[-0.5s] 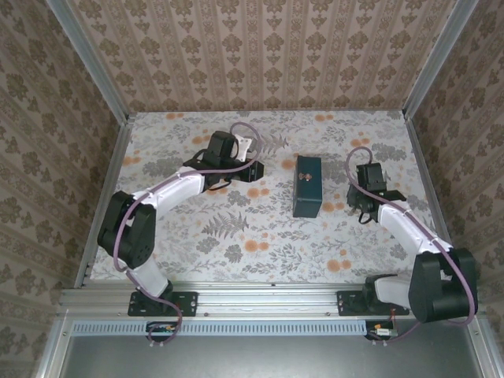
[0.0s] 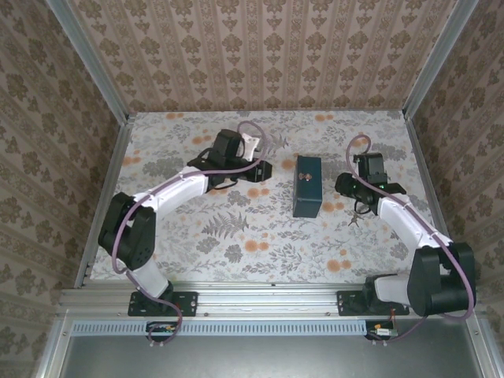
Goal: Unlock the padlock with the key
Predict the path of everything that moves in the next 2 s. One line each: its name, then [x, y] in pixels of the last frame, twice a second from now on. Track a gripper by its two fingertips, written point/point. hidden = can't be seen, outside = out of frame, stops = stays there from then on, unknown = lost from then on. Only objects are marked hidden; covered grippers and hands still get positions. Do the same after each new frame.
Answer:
teal metal lock box: [308, 186] [292, 185] [247, 184] [218, 194] [218, 194]
robot's left gripper: [268, 170]/[273, 172] [287, 181]/[290, 180] [271, 177]/[274, 177] [217, 169]/[238, 171] [150, 192]/[178, 191]
robot's right gripper: [340, 183]/[347, 185] [309, 189]/[313, 191] [268, 192]/[274, 193] [295, 183]/[320, 186] [338, 178]/[365, 179]

